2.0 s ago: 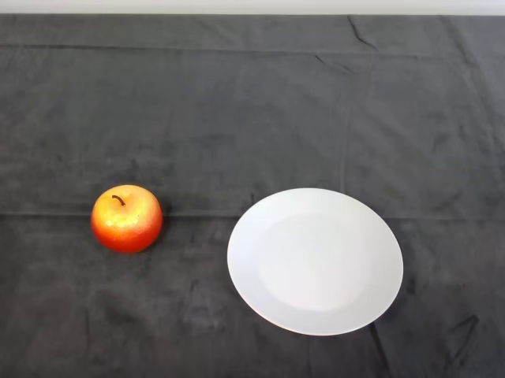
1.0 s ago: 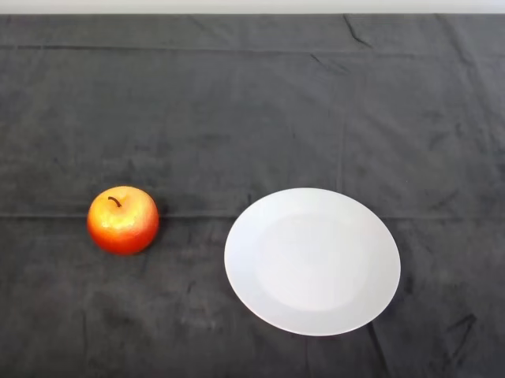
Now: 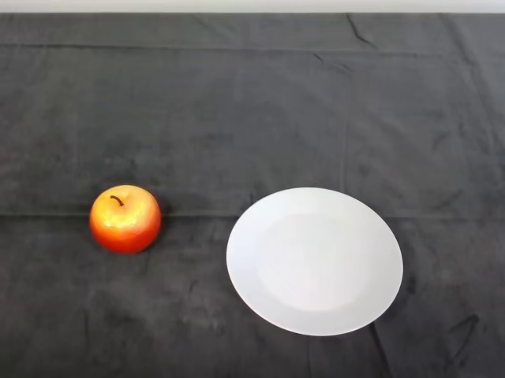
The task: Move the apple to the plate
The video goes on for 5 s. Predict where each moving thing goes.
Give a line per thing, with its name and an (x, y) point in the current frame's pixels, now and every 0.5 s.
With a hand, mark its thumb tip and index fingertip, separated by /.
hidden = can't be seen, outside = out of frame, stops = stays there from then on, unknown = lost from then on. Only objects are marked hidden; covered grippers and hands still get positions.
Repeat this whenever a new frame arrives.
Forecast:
red and yellow apple: (126, 219) (126, 219) (126, 219) (126, 219) (126, 219) (126, 219) (141, 232) (155, 213) (196, 204) (243, 214) (288, 243)
black robot hand: outside (23, 222)/(0, 114) (94, 220)/(1, 101) (142, 256)/(82, 94) (151, 287)/(111, 126) (153, 294)/(114, 155) (161, 265)/(159, 191) (175, 250)/(174, 170) (216, 246)/(215, 159) (261, 257)/(265, 168) (300, 287)/(316, 200)

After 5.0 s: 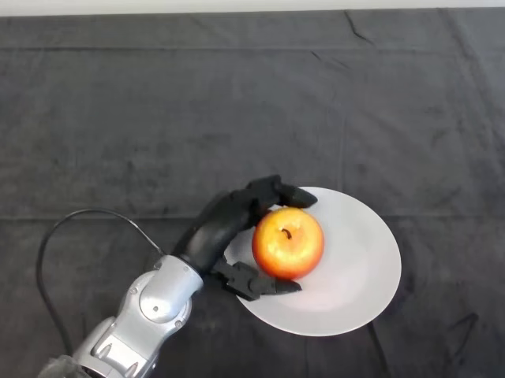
red and yellow apple: (288, 243) (297, 229) (296, 230) (294, 239) stops
black robot hand: (300, 287)/(316, 200) (295, 309)/(302, 165) (289, 306)/(289, 137) (241, 275)/(230, 106) (199, 240)/(163, 57) (106, 222)/(36, 33) (35, 219)/(0, 59) outside outside outside outside

